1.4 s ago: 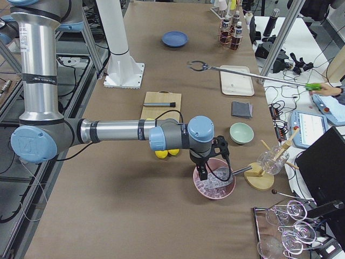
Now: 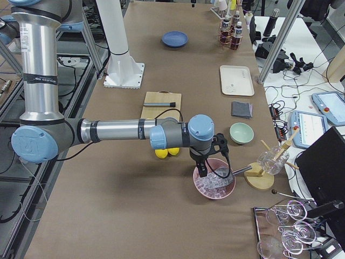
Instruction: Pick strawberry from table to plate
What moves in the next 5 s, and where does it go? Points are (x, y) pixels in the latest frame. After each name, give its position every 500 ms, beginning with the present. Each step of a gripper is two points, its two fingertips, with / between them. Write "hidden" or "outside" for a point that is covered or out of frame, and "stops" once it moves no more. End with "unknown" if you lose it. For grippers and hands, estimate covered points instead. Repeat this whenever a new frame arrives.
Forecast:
red strawberry: hidden hidden hidden hidden hidden (196, 126) (196, 126) (196, 126) (196, 126) (195, 120) (190, 98)
blue plate: (175, 39) (175, 39) (175, 39) (176, 40) (182, 46) (184, 55) (180, 69) (179, 73) (179, 75) stops
right gripper: (204, 177)/(203, 174) (204, 170)/(203, 168) (205, 165)/(204, 163) (207, 162)/(206, 160) (218, 146)/(216, 145) (220, 136)/(217, 135) (214, 130)/(211, 129) (209, 129)/(205, 128) (204, 129)/(199, 128) (199, 122)/(194, 121) (192, 99)/(189, 99)
left gripper: (193, 7)/(193, 5) (183, 22)/(183, 20) (177, 33)/(177, 31) (177, 35)/(177, 33) (182, 40)/(182, 38) (182, 49)/(182, 47) (178, 61)/(178, 60) (177, 64)/(177, 63) (177, 65)/(177, 63) (178, 64)/(178, 62) (184, 58)/(184, 56)

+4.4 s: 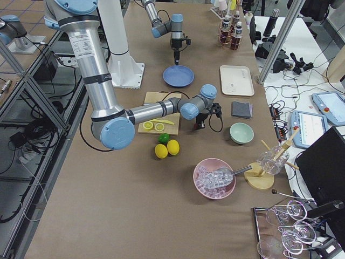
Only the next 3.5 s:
red strawberry: (196, 126) (191, 104) (186, 82) (179, 79) stops
right gripper: (201, 128)/(195, 127) (194, 106)/(190, 105) (188, 84)/(185, 84) (181, 80)/(179, 81) (196, 98)/(193, 98) (208, 122)/(205, 122) (206, 166)/(204, 164) (204, 198)/(203, 195)
left gripper: (177, 66)/(177, 64) (182, 60)/(182, 58) (188, 54)/(188, 52) (193, 50)/(193, 48) (195, 40)/(195, 38) (197, 31)/(197, 29) outside outside

